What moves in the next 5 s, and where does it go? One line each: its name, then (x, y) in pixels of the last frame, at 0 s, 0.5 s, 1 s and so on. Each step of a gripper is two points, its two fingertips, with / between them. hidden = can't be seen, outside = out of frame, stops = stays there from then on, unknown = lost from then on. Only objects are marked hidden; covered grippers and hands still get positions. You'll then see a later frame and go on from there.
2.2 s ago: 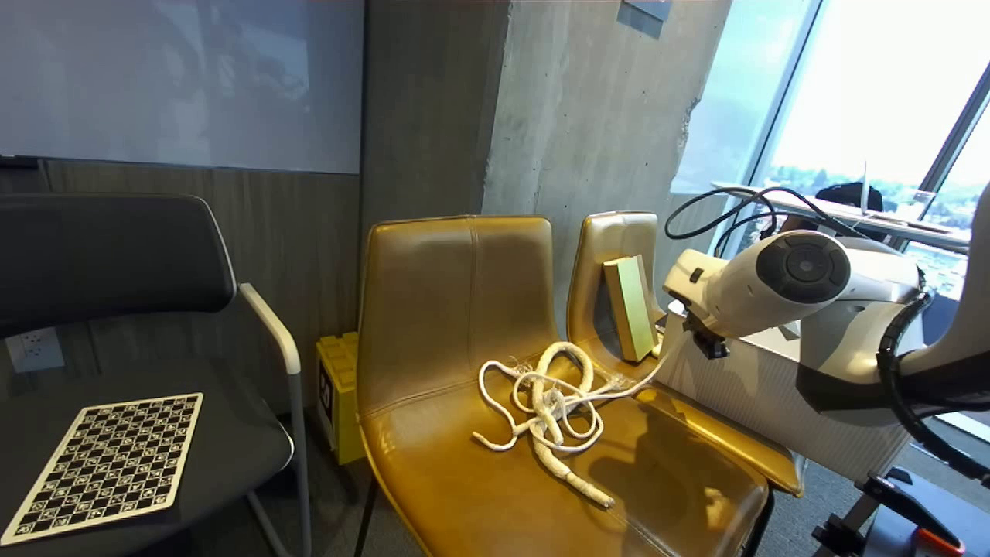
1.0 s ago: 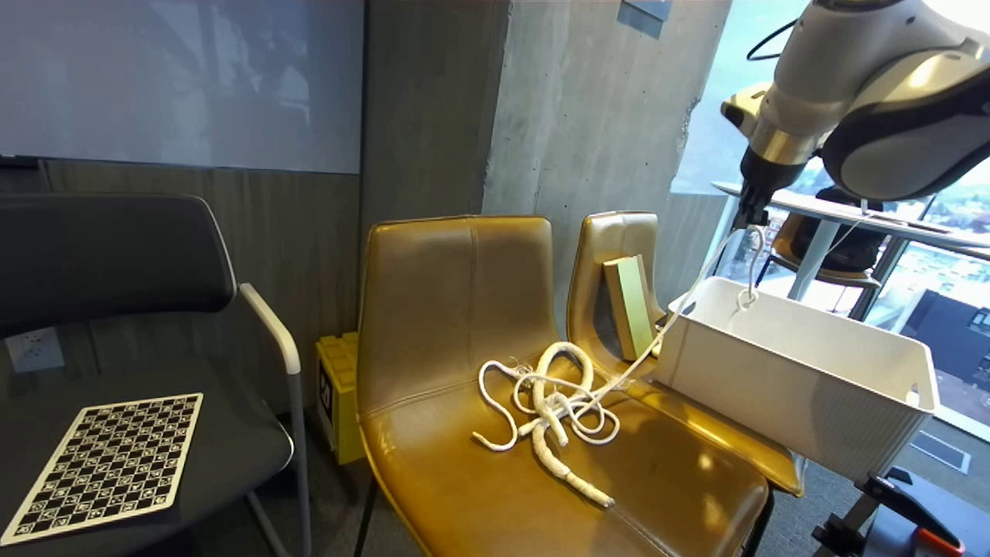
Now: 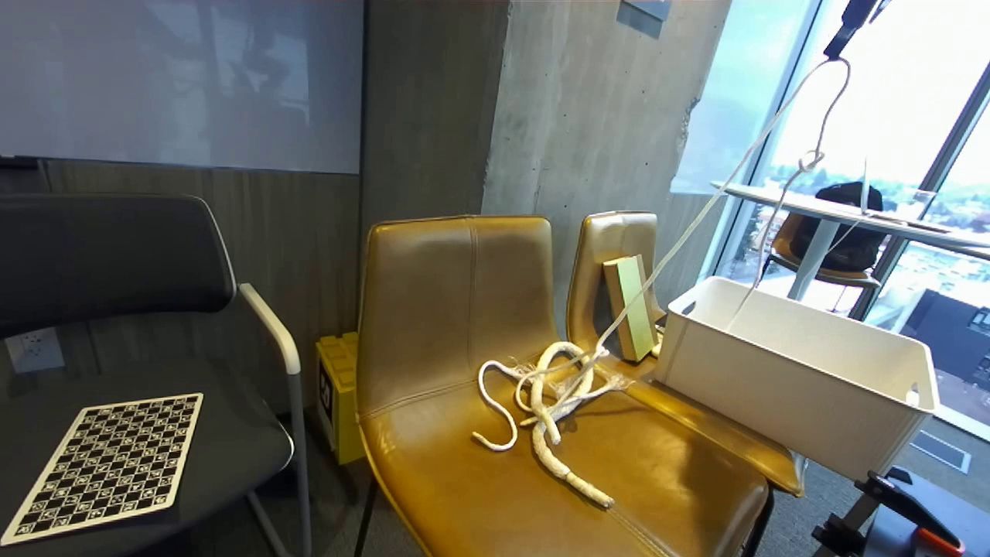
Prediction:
long thin white rope: (733, 218) (748, 236) (756, 256) (749, 280) (707, 322) (693, 334) stops
gripper: (830, 57)/(829, 58) (842, 82)/(842, 82) (829, 128)/(829, 128) (810, 175)/(810, 175) (811, 200)/(808, 202) (809, 198)/(797, 207) (784, 202)/(782, 222) (724, 230)/(731, 261) (672, 273)/(678, 306) (643, 291)/(644, 323) (649, 290)/(650, 321)

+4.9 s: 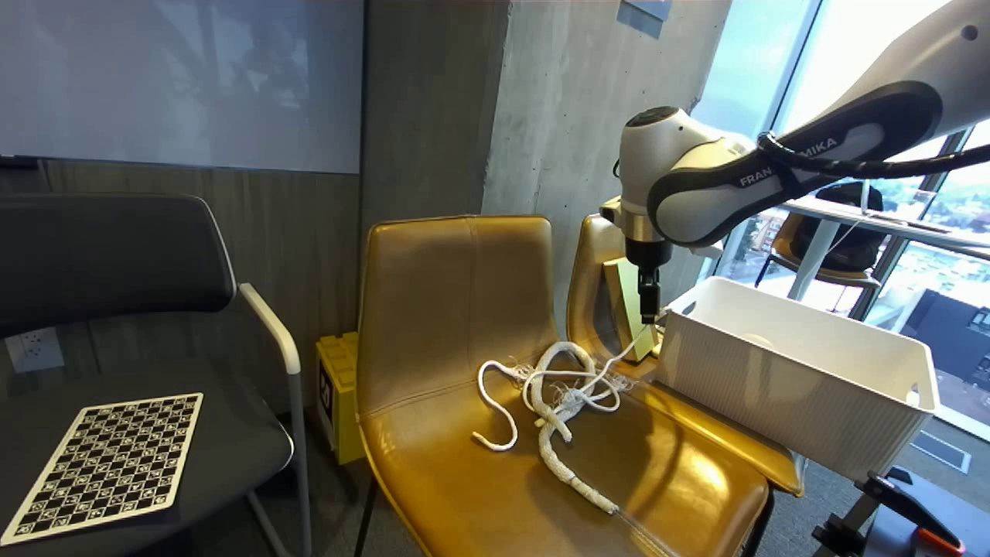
long thin white rope: (693, 334) (693, 334) (693, 332) (694, 326) (719, 299) (778, 262) (837, 249) (863, 248) hidden hidden hidden
gripper: (647, 290)/(648, 321) (658, 294)/(661, 325) (655, 310)/(657, 325) (655, 310)/(655, 311) (717, 248)/(717, 249) (819, 191)/(818, 191) (885, 178)/(885, 178) (904, 203)/(904, 204) (876, 206)/(875, 211) (809, 212)/(815, 215) (768, 261)/(784, 273)

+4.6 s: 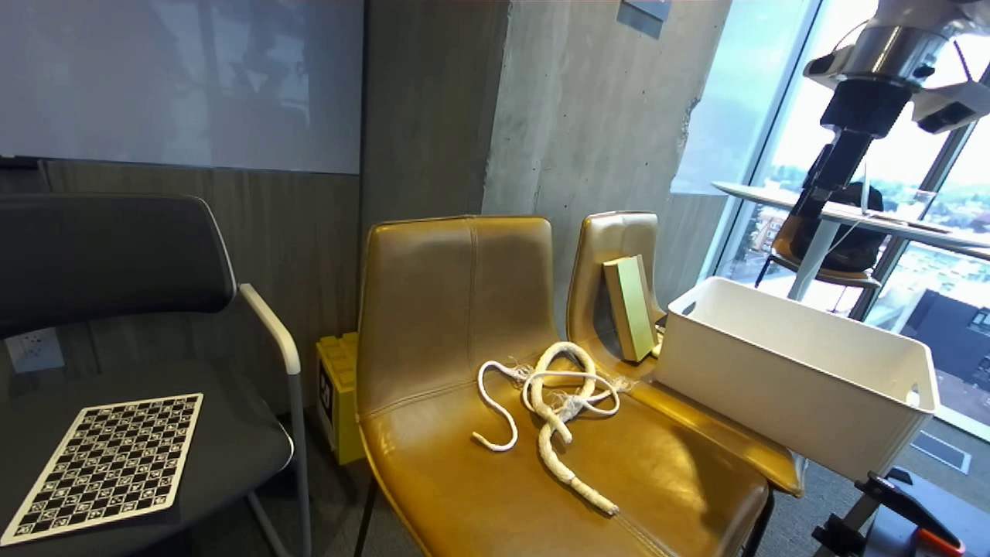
gripper: (798, 218)/(805, 221) (761, 280)/(777, 298) (709, 354)/(718, 393) (659, 410)/(651, 457) (618, 453)/(599, 500) (569, 432)/(544, 475) (569, 415)/(547, 456) (565, 438)/(542, 480) (564, 440)/(542, 478) (559, 456)/(551, 469) (553, 465)/(553, 465)

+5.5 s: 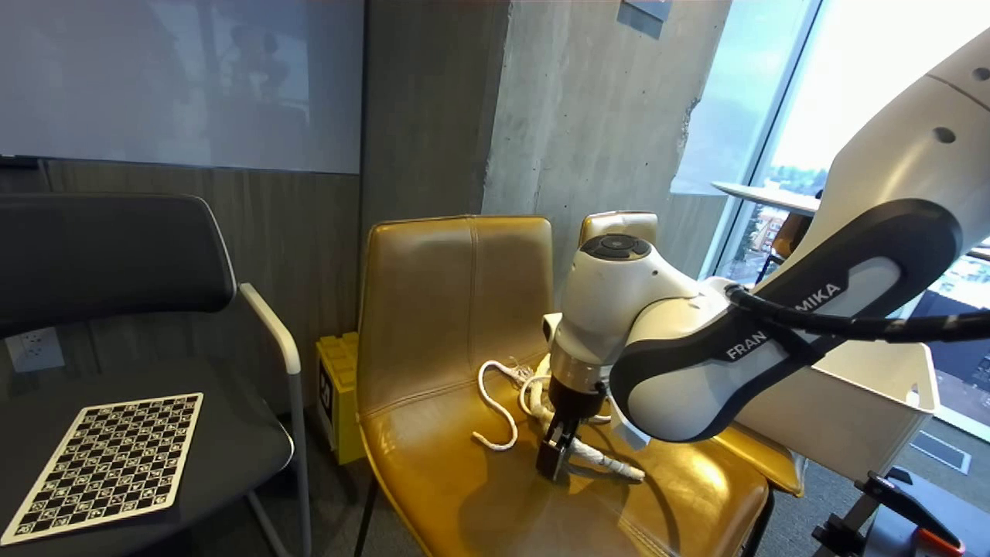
thick white rope: (575, 415) (596, 371) (630, 313) (659, 238) (692, 162) (717, 163) (733, 212) (750, 249) (760, 271) hidden hidden
medium frayed white rope: (572, 395) (578, 384) (591, 385) (601, 367) (612, 389) (616, 408) stops
gripper: (559, 455)/(559, 455) (591, 366)/(591, 366) (638, 274)/(638, 274) (662, 195)/(662, 195) (710, 108)/(710, 108) (733, 107)/(733, 107) (755, 170)/(755, 170) (779, 215)/(779, 215) (791, 236)/(785, 241) (795, 237)/(779, 252) (776, 234)/(761, 253)

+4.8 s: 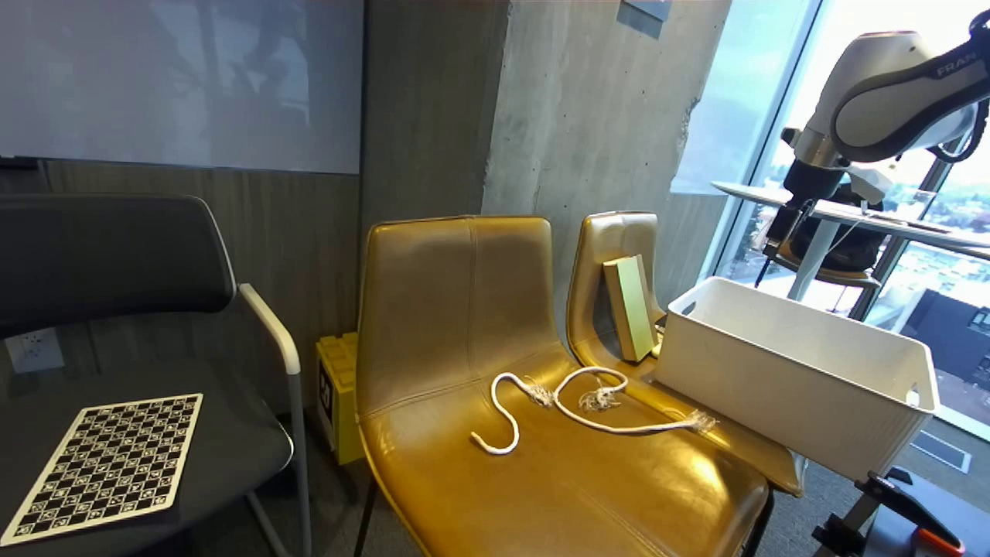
medium frayed white rope: (616, 408) (616, 408) (616, 408) (616, 408) (616, 408) (616, 408) (616, 408) (616, 406) (617, 397) (623, 400) (634, 358)
gripper: (786, 237)/(769, 255) (756, 230)/(744, 251) (710, 260)/(706, 287) (676, 322)/(674, 357) (652, 375)/(648, 416) (621, 391)/(613, 433) (607, 388)/(597, 428) (604, 390)/(594, 428) (602, 403)/(597, 419) (607, 413)/(607, 413) (621, 369)/(621, 369)

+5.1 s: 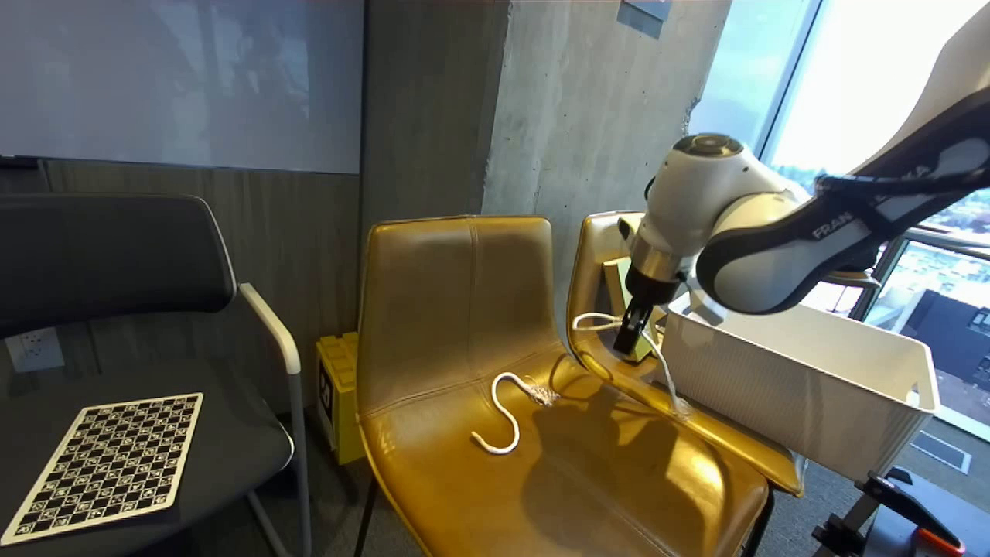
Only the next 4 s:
medium frayed white rope: (637, 344) (677, 280) (720, 230) (771, 270) hidden hidden hidden hidden hidden
gripper: (626, 341)/(626, 341) (659, 236)/(659, 236) (718, 216)/(718, 216) (774, 261)/(774, 261) (784, 277)/(780, 281) (779, 262)/(763, 280) (739, 250)/(721, 272) (683, 277)/(666, 303) (619, 345)/(594, 379)

